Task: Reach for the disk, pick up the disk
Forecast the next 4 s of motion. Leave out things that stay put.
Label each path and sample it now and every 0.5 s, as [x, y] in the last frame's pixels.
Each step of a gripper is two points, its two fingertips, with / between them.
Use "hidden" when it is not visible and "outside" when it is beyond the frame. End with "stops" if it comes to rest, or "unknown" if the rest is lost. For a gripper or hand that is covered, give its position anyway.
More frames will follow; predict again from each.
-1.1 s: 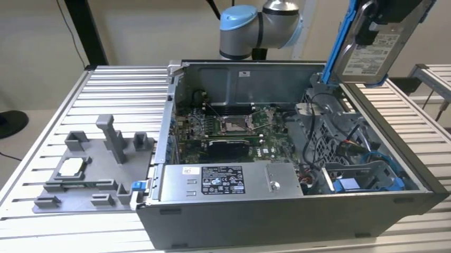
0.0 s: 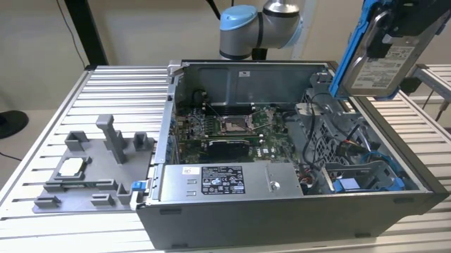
hard disk in blue caddy: [388, 49] [394, 56] [400, 64] [406, 71] [411, 79] [413, 87] [415, 94] [417, 102] [419, 110]
gripper: [376, 51]/[376, 51] [382, 58]/[382, 58] [388, 65]/[388, 65] [395, 73]/[395, 73] [402, 81]/[402, 81] [409, 91]/[409, 91] [408, 99]/[408, 99] [414, 109]/[414, 109] [413, 113]/[413, 113]

